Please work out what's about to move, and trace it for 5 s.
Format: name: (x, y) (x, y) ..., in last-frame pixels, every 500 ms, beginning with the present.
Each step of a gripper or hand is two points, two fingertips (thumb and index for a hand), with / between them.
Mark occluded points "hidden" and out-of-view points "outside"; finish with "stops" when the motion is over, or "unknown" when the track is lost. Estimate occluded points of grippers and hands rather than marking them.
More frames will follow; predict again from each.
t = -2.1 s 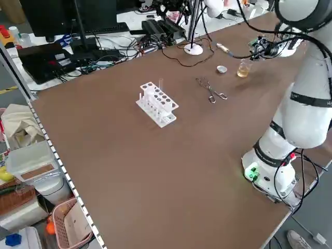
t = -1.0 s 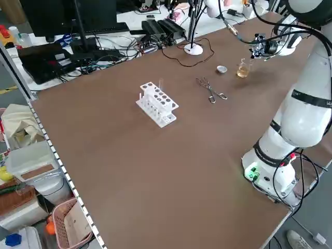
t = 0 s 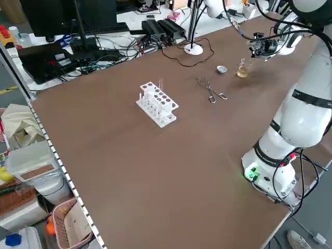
small clear glass beaker: (252, 52) (252, 51) (252, 50) (253, 48) (256, 47) (262, 47) (275, 47) (286, 46) (296, 45) (297, 46) (295, 48)
black robot gripper: (250, 48)/(253, 57) (251, 47)/(252, 56) (251, 45)/(252, 55) (252, 44)/(252, 53) (255, 43)/(256, 51) (259, 45)/(264, 50) (269, 46)/(279, 49) (280, 46)/(291, 48) (290, 45)/(302, 46) (291, 46)/(303, 48) (290, 48)/(301, 50)

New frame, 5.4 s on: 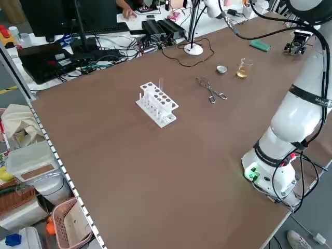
black robot gripper: (289, 49)/(300, 51) (288, 49)/(299, 52) (286, 50)/(298, 52) (286, 50)/(297, 52) (285, 50)/(297, 52) (285, 49)/(298, 52) (283, 48)/(299, 50) (282, 46)/(301, 49) (284, 44)/(302, 46) (286, 41)/(304, 43) (287, 37)/(306, 39)
human hand: (136, 16)/(131, 19) (132, 13)/(128, 16) (128, 9)/(126, 13) (125, 7)/(123, 11) (123, 6)/(121, 10) (121, 6)/(119, 9) stops

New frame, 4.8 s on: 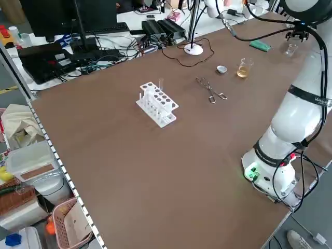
black robot gripper: (287, 39)/(306, 41) (288, 34)/(307, 36) (290, 29)/(308, 31) (291, 26)/(309, 29) stops
human hand: (120, 5)/(118, 8) (121, 5)/(120, 8) (123, 5)/(121, 9) (122, 5)/(120, 8) (124, 7)/(122, 10) (134, 14)/(130, 18) (134, 13)/(132, 17) outside outside outside outside

